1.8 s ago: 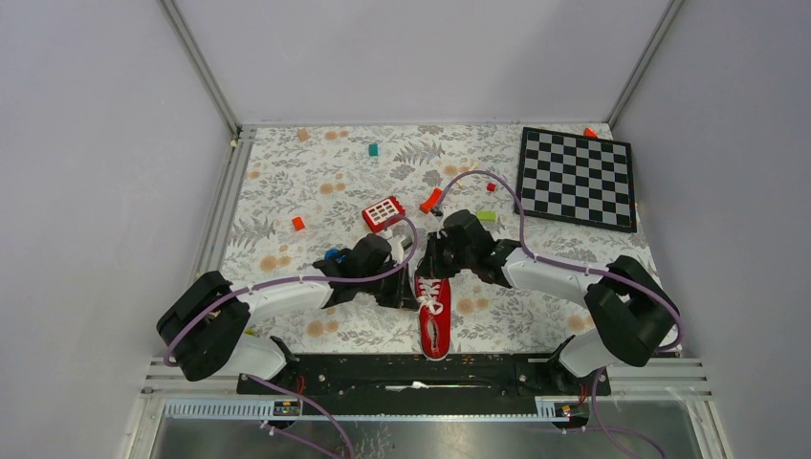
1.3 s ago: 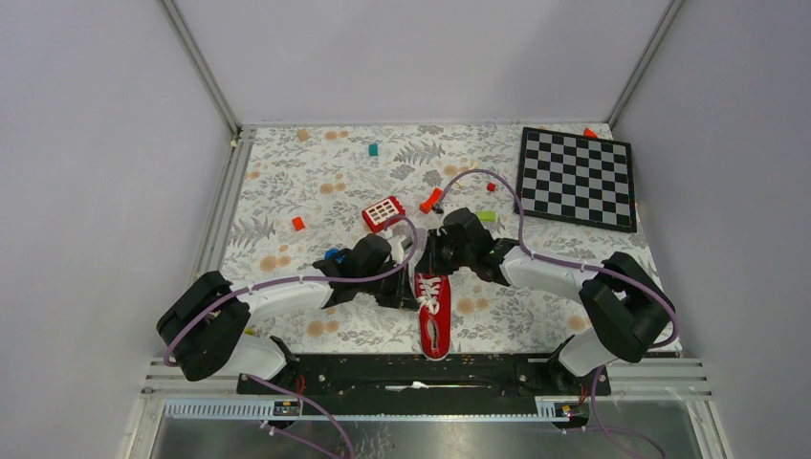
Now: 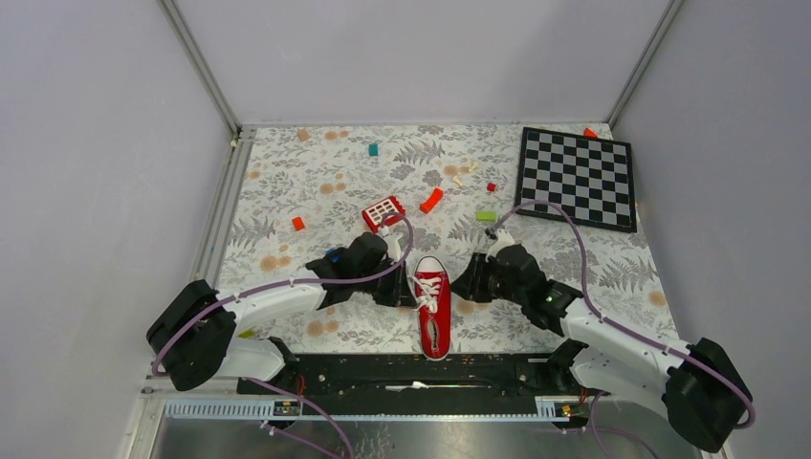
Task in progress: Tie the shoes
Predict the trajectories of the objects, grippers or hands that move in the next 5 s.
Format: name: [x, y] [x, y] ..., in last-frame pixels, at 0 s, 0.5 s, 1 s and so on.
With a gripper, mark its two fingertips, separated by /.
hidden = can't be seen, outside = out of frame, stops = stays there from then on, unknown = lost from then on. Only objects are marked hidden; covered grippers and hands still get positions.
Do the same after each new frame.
robot's left gripper: [416, 305]/[416, 305] [413, 302]/[413, 302] [413, 301]/[413, 301] [412, 302]/[412, 302] [410, 299]/[410, 299] [403, 305]/[403, 305] [402, 298]/[402, 298] [395, 303]/[395, 303] [401, 287]/[401, 287] [392, 300]/[392, 300] [392, 297]/[392, 297]
robot's right gripper: [449, 286]/[454, 286] [436, 307]/[446, 307] [432, 309]/[439, 309] [436, 308]/[436, 308] [444, 305]/[444, 305] [452, 309]/[452, 309] [455, 303]/[455, 303] [458, 306]/[458, 306] stops

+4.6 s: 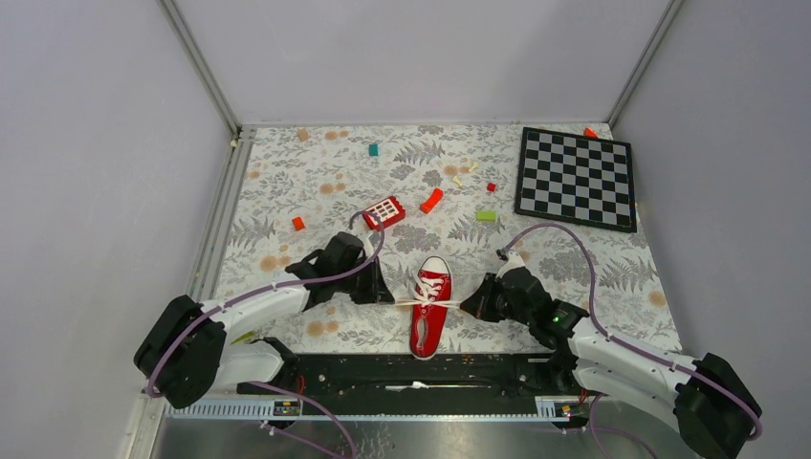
robot's left gripper: [392, 300]/[392, 300] [393, 287]/[393, 287] [374, 309]/[374, 309] [377, 302]/[377, 302] [420, 267]/[439, 273] [430, 272]/[453, 281] [433, 273]/[445, 278] [431, 275]/[445, 282] [435, 280]/[435, 280] [405, 290]/[405, 290] [398, 293]/[398, 293]

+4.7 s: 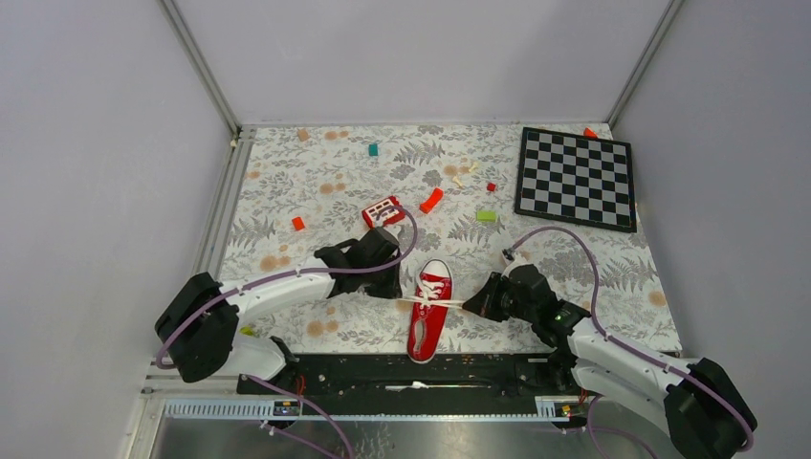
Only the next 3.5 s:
robot's left gripper: [399, 294]/[399, 294] [399, 290]/[399, 290] [394, 300]/[394, 300] [392, 288]/[392, 288] [390, 297]/[390, 297] [376, 289]/[389, 288] [337, 204]/[373, 205] [293, 220]/[334, 216]
robot's right gripper: [465, 305]/[465, 305] [465, 303]/[465, 303] [466, 308]/[466, 308] [465, 302]/[465, 302] [465, 309]/[465, 309] [461, 298]/[478, 301] [501, 217]/[541, 219] [523, 223]/[566, 225]

